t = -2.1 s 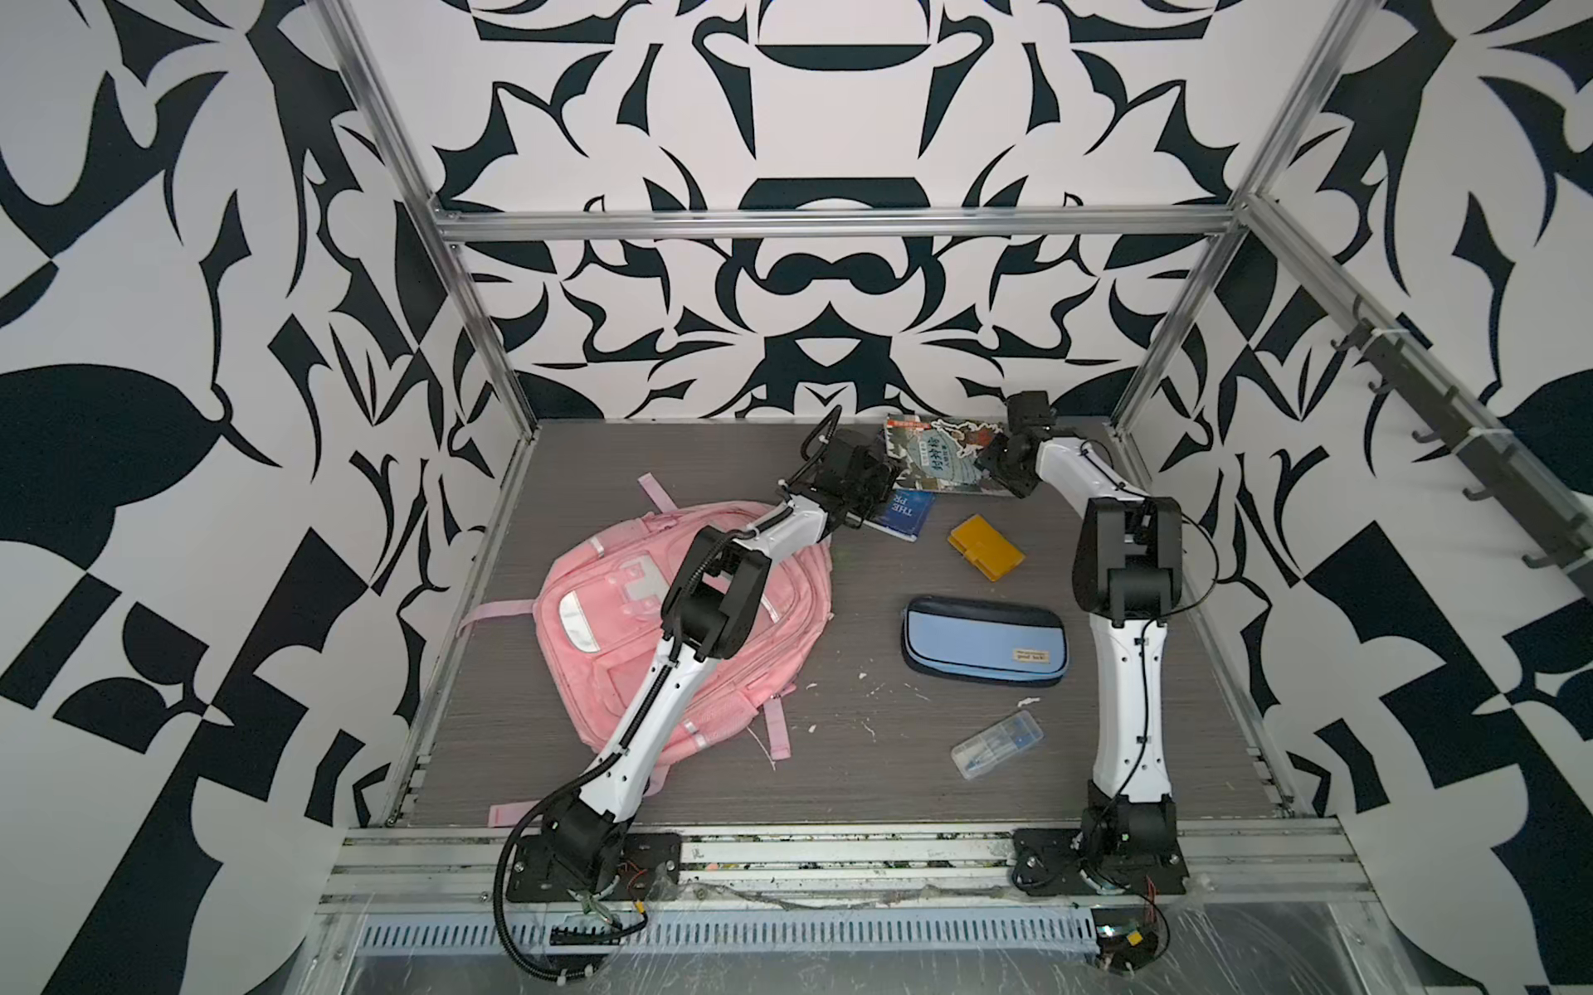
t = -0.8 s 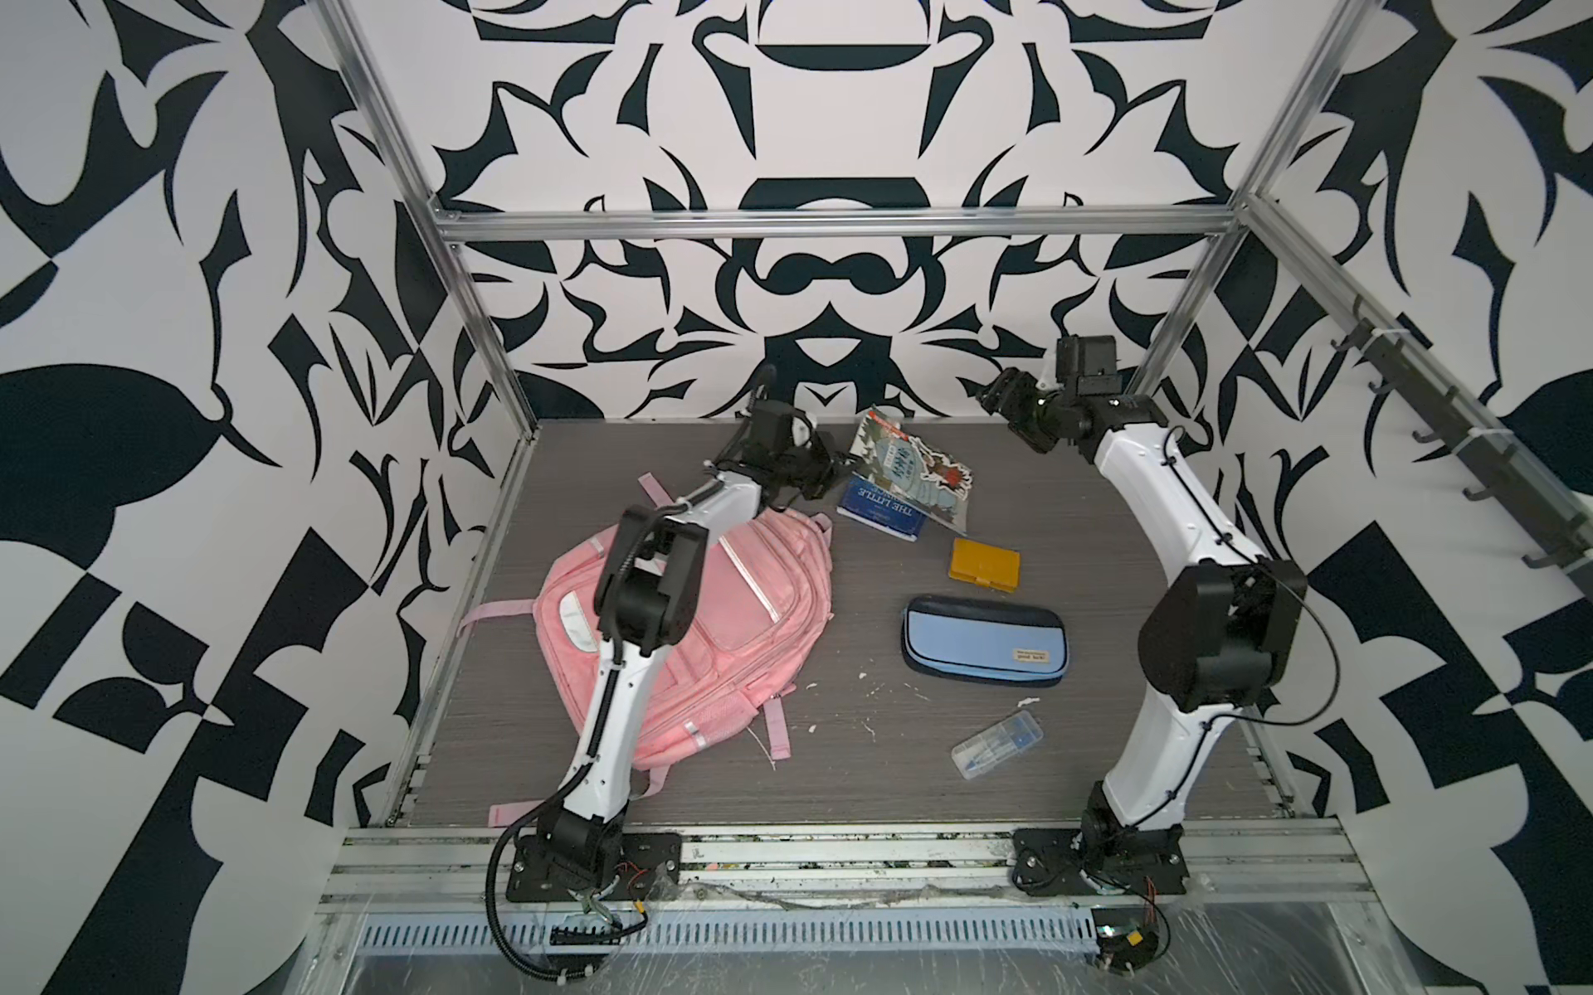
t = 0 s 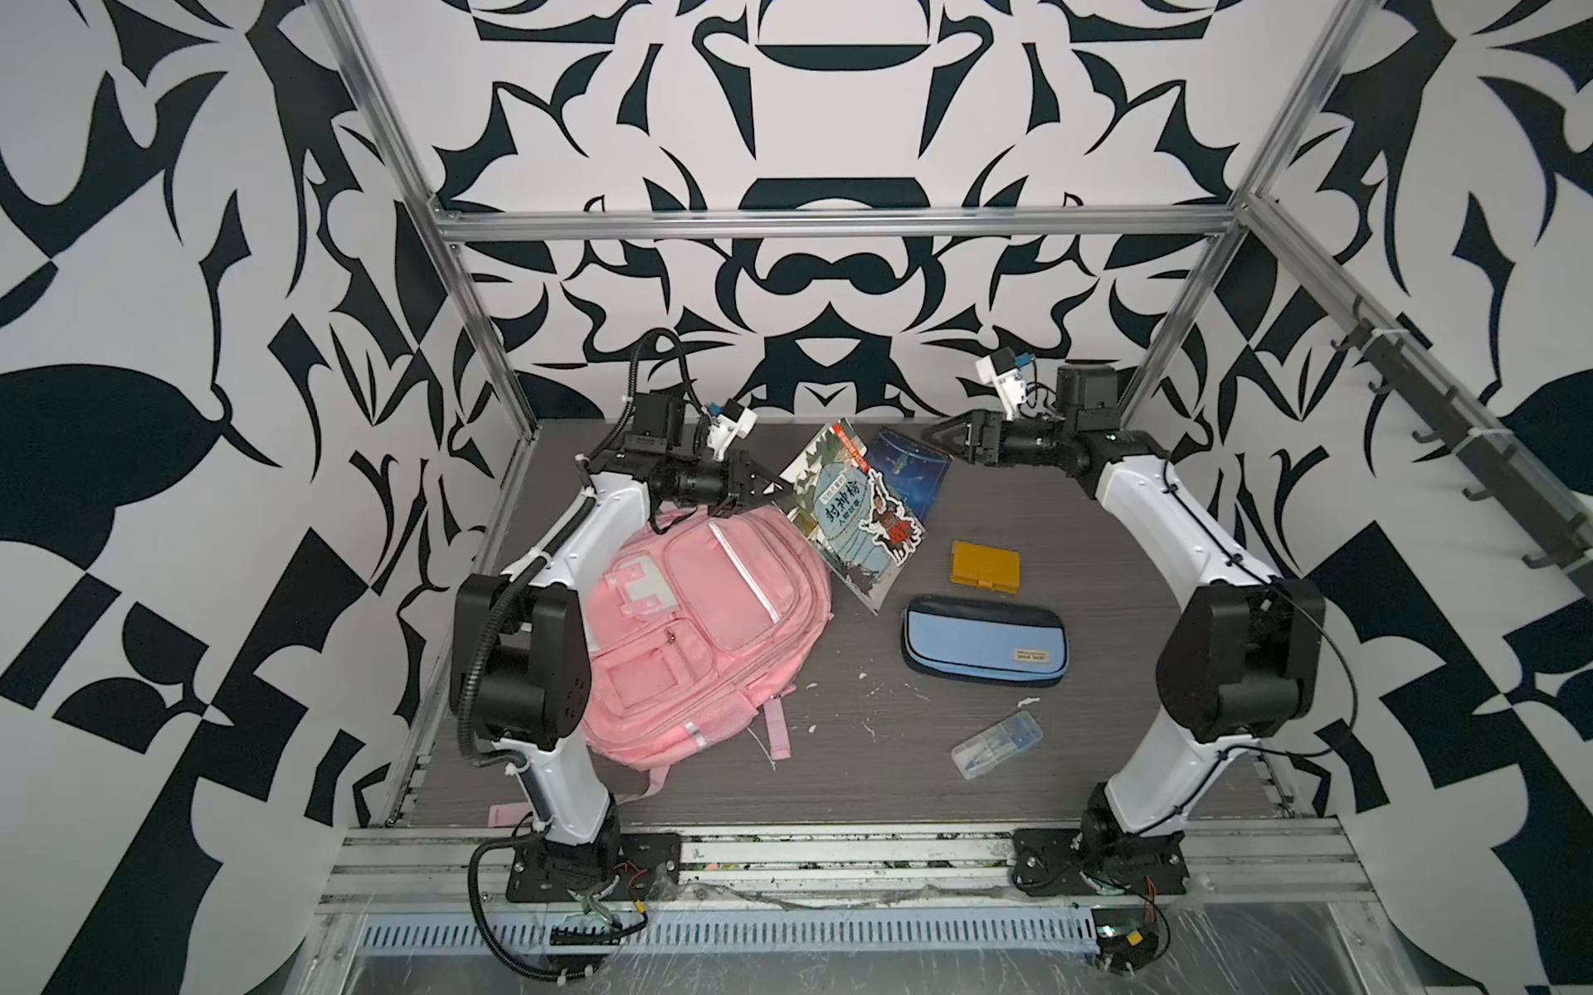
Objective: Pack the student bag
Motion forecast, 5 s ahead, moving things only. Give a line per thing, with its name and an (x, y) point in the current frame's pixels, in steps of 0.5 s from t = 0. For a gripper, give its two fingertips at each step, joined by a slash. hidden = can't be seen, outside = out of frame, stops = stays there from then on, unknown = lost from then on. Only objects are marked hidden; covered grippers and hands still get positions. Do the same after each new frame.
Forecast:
colorful illustrated book: (851, 512) (858, 521) (861, 530) (909, 477) (929, 442) (938, 415) (936, 438) (886, 498) (879, 532) stops
robot's left gripper: (790, 492)/(791, 491) (791, 495)/(792, 495) (792, 501)/(792, 500) (774, 511)/(797, 488) (857, 497)/(877, 468) (891, 455)/(899, 428) (895, 465)/(896, 463) (840, 505)/(840, 504) (816, 537)/(816, 536) (815, 535)/(815, 535) (788, 539)/(801, 525)
robot's right gripper: (922, 434)/(940, 438) (861, 480)/(871, 483) (862, 507)/(864, 509) (924, 468)/(924, 468) (986, 400)/(987, 401) (970, 403)/(971, 404) (963, 413)/(973, 428) (1017, 391)/(1058, 398) (951, 453)/(975, 468) (916, 485)/(923, 498) (926, 492)/(926, 492)

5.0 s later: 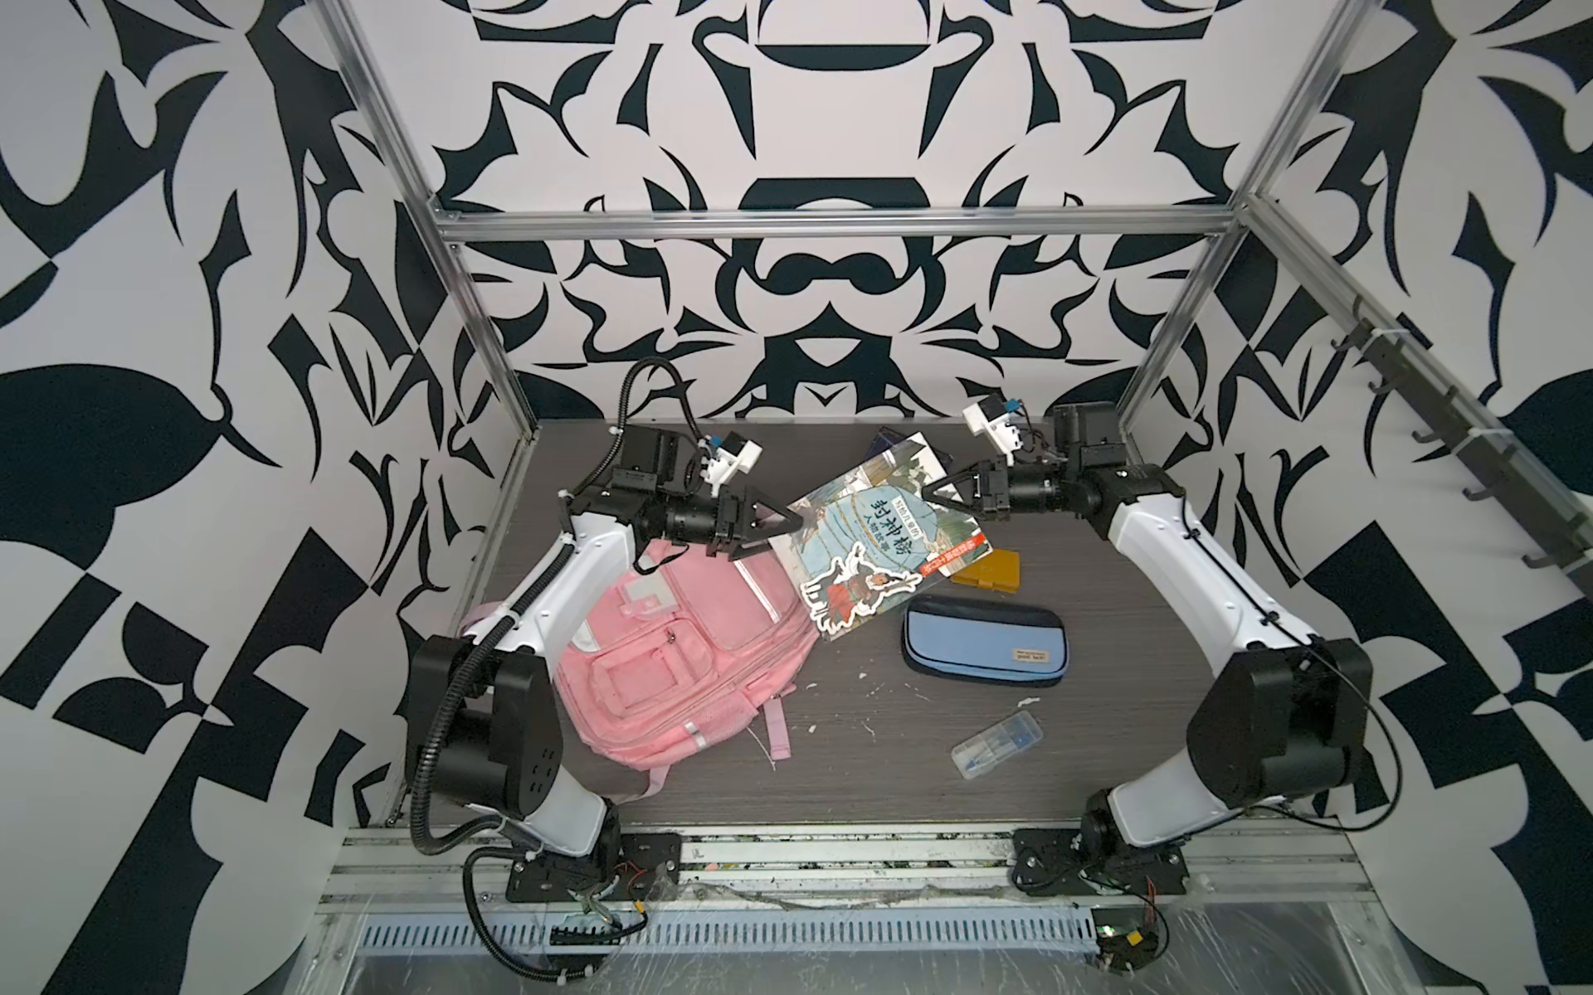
pink backpack: (685, 632) (685, 632) (707, 622) (744, 574) (772, 547) (782, 541) (778, 546) (769, 551) (730, 577) (709, 590) (707, 587)
colorful illustrated book: (876, 535) (956, 463) (973, 475) (952, 479) (912, 501) (857, 539) hidden hidden hidden hidden hidden
blue Little Prince book: hidden (886, 488) (886, 485) (892, 481) (911, 474) stops
robot's left gripper: (788, 539)/(801, 525) (736, 563)/(768, 540) (774, 571)/(778, 567) (790, 512)/(792, 511) (765, 472)/(767, 471) (773, 467)/(774, 467) (783, 473)/(783, 472) (778, 483)/(779, 482) (762, 521)/(763, 520) (717, 561)/(769, 558) (790, 494)/(850, 504)
robot's right gripper: (926, 492)/(926, 492) (1003, 442)/(1004, 443) (1014, 456)/(1015, 457) (1002, 460)/(1003, 461) (957, 466)/(957, 467) (875, 523)/(876, 523) (828, 537)/(830, 538) (834, 529)/(865, 546) (929, 495)/(967, 515) (970, 495)/(1006, 519) (960, 476)/(993, 498)

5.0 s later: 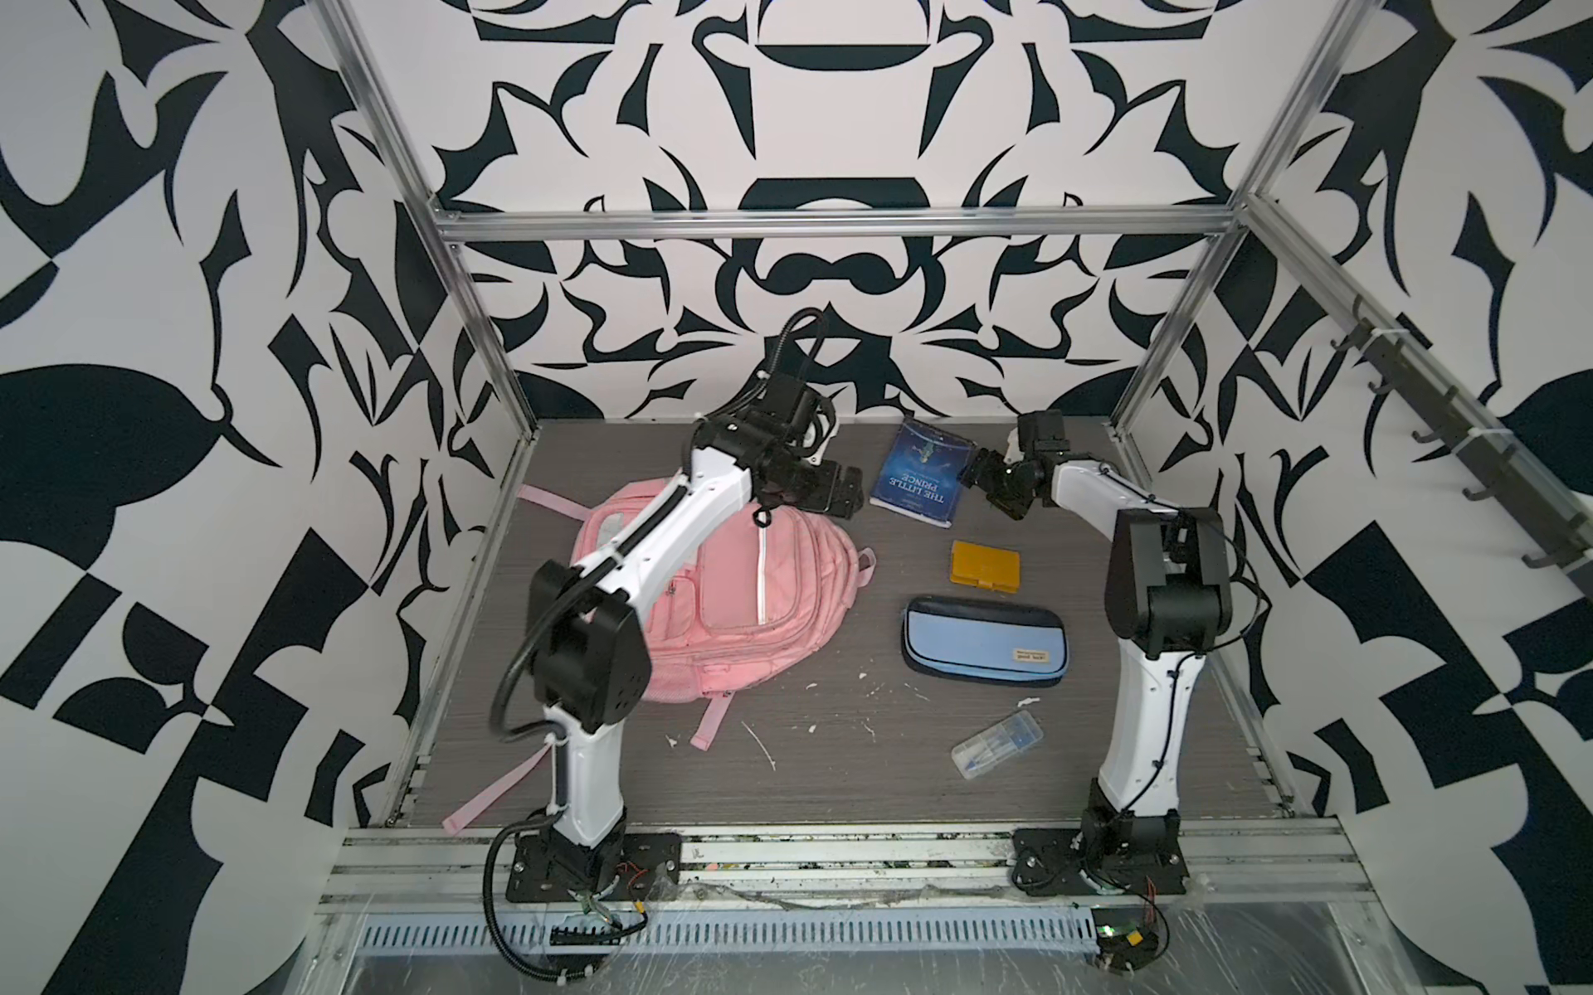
blue Little Prince book: (923, 470) (923, 470) (923, 470) (918, 465) (914, 463) (910, 463) (908, 463) (915, 463) (928, 473) (915, 479) (887, 482)
robot's left gripper: (801, 493)/(859, 502) (855, 493)/(901, 482) (859, 503)/(901, 487) (883, 504)/(917, 486) (904, 531)/(939, 514) (869, 476)/(899, 454) (861, 469)/(889, 443) (875, 476)/(894, 458) (901, 495)/(906, 489) (898, 525)/(914, 509) (818, 469)/(857, 453)
robot's right gripper: (960, 476)/(992, 498) (953, 470)/(980, 489) (941, 469)/(964, 485) (936, 471)/(954, 484) (930, 482)/(941, 493) (933, 477)/(951, 495) (933, 478)/(950, 495) (931, 476)/(947, 493) (935, 481)/(946, 498) (942, 508)/(943, 510) (913, 503)/(916, 504)

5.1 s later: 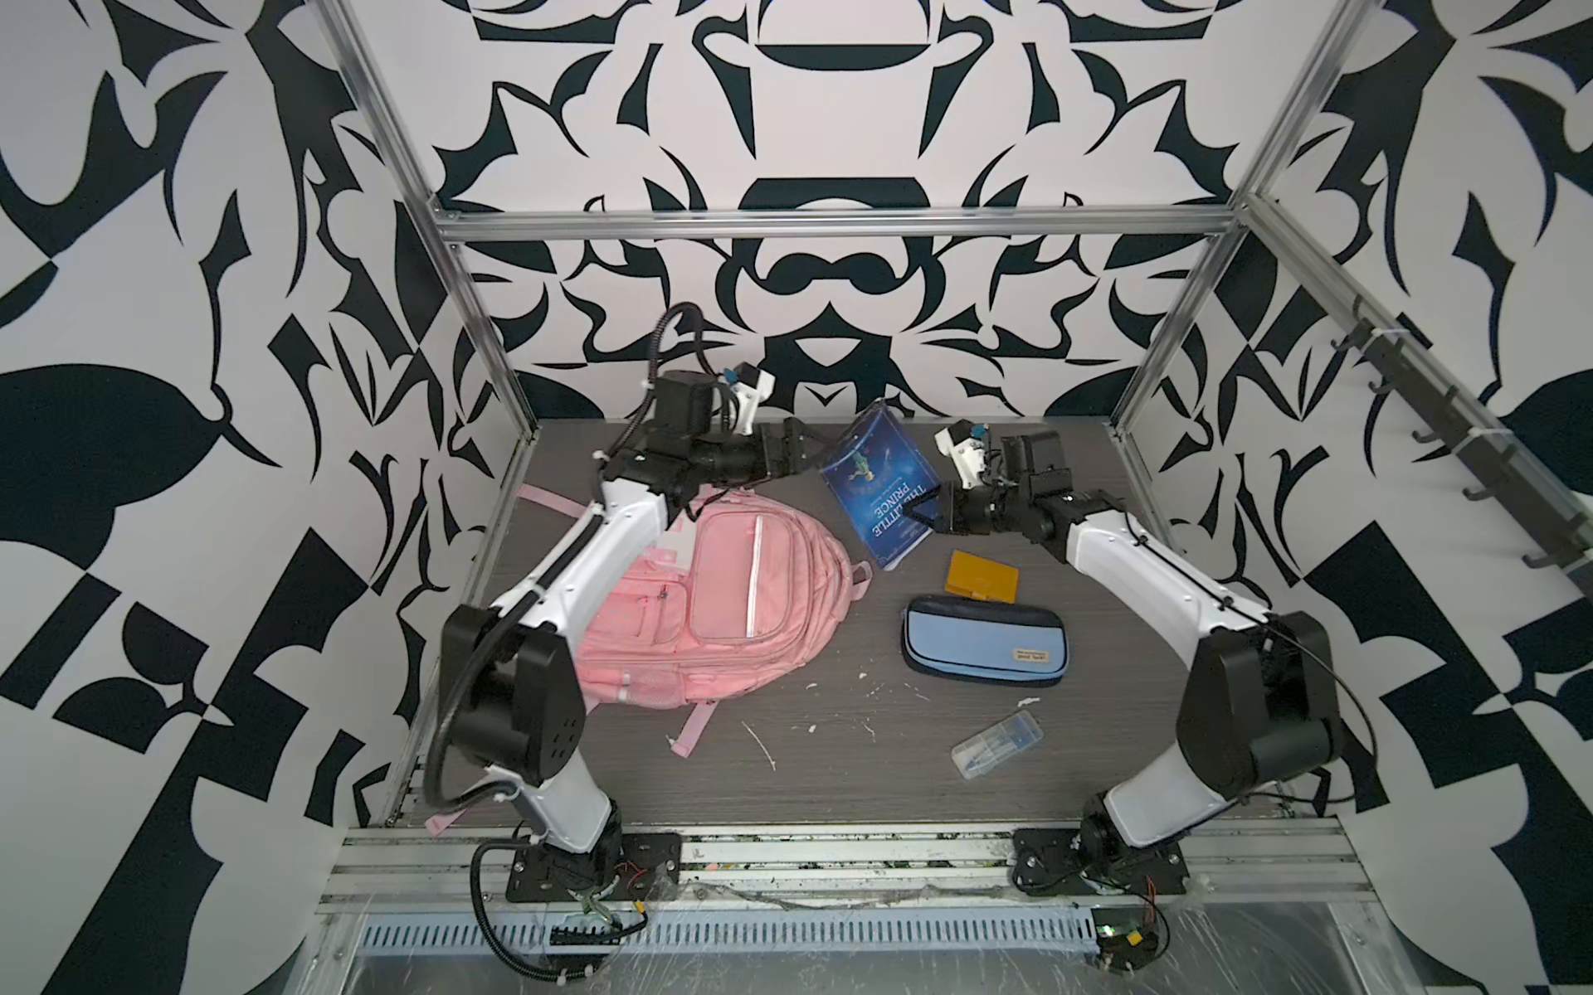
blue Little Prince book: (884, 483) (869, 491) (855, 498) (854, 500) (854, 510) (849, 505) (854, 522) (858, 535) (849, 526) (847, 509) (868, 504)
robot's left gripper: (800, 462)/(838, 449) (772, 465)/(797, 465) (799, 469)/(814, 468) (823, 480)/(827, 479) (816, 492)/(821, 488) (817, 484)/(821, 480) (795, 494)/(814, 490) (803, 506)/(809, 506) (801, 506)/(802, 505) (793, 483)/(794, 482) (782, 476)/(790, 463)

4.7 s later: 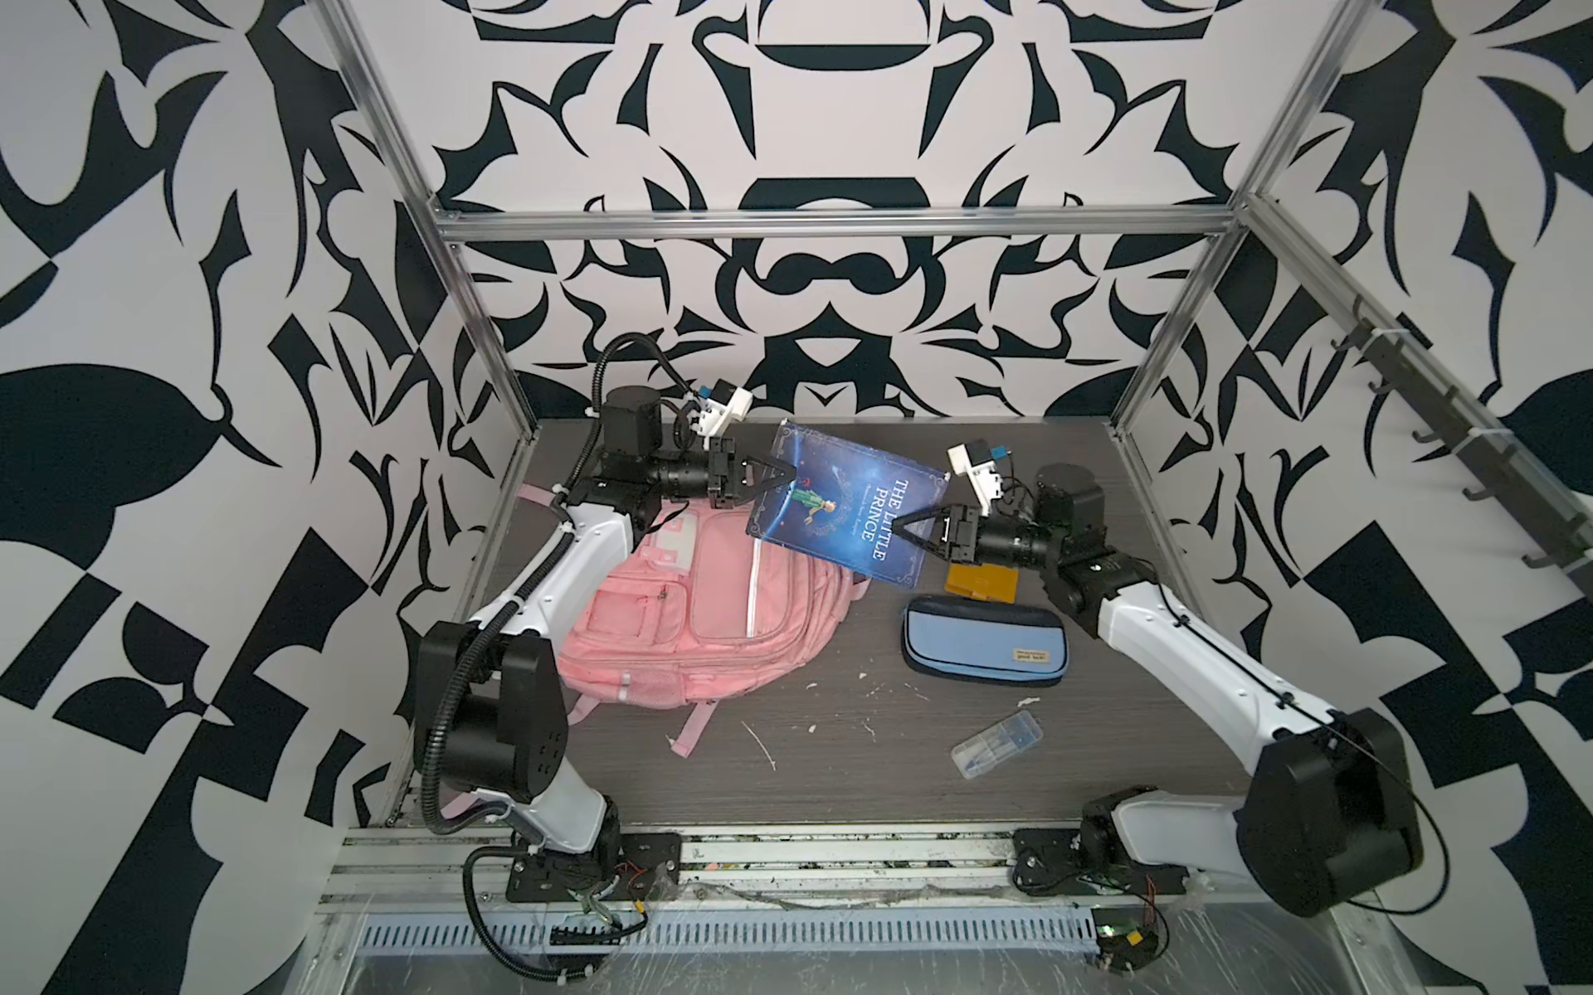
pink backpack: (704, 597) (714, 599) (724, 601) (735, 594) (748, 555) (765, 543) (777, 544) (771, 546) (747, 565) (729, 579) (729, 576)
blue Little Prince book: (849, 502) (881, 505) (913, 508) (929, 513) (881, 530) hidden hidden hidden hidden hidden hidden
robot's left gripper: (794, 476)/(795, 475) (761, 477)/(791, 453) (757, 564)/(798, 552) (787, 553)/(789, 552) (751, 474)/(752, 473) (763, 459)/(763, 458) (781, 462)/(781, 461) (773, 471)/(774, 470) (769, 495)/(770, 494) (733, 540)/(773, 513) (691, 700)/(731, 659)
robot's right gripper: (895, 524)/(902, 527) (925, 513)/(927, 514) (967, 518)/(970, 519) (969, 536)/(972, 537) (931, 540)/(934, 541) (845, 559)/(847, 561) (805, 558)/(810, 562) (813, 544)/(847, 564) (887, 549)/(935, 565) (855, 595)/(905, 585) (791, 643)/(826, 616)

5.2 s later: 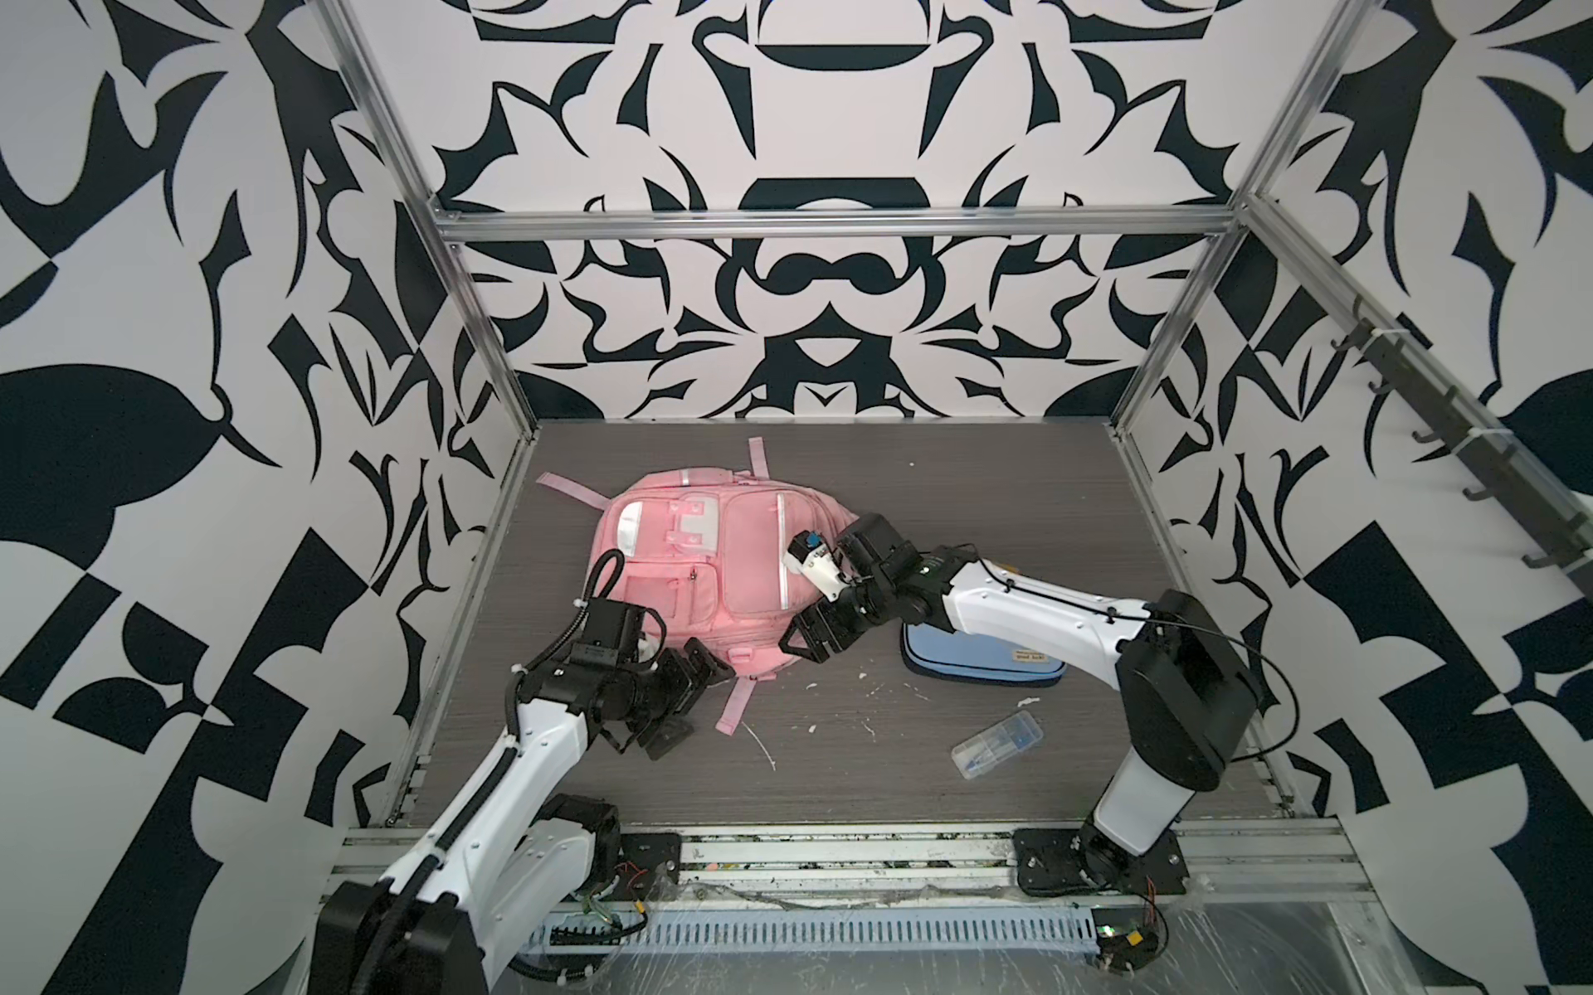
pink backpack: (729, 575) (727, 566) (731, 557) (748, 531) (753, 520) (750, 514) (749, 510) (749, 510) (749, 514) (753, 523) (767, 535)
robot's left gripper: (692, 728)/(732, 674) (702, 691)/(713, 669) (711, 659)/(711, 658) (732, 589)/(733, 588) (741, 587)/(741, 586) (758, 583)/(758, 582) (765, 577)/(766, 576) (770, 576)/(771, 575) (762, 592)/(778, 564) (716, 677)/(740, 622) (713, 630)/(720, 611)
robot's right gripper: (783, 645)/(816, 619) (781, 633)/(814, 606) (793, 647)/(824, 617) (795, 663)/(824, 629) (769, 626)/(806, 605) (778, 586)/(804, 580) (782, 574)/(799, 572) (782, 574)/(792, 570) (793, 578)/(795, 577) (802, 590)/(803, 589) (805, 607)/(806, 606)

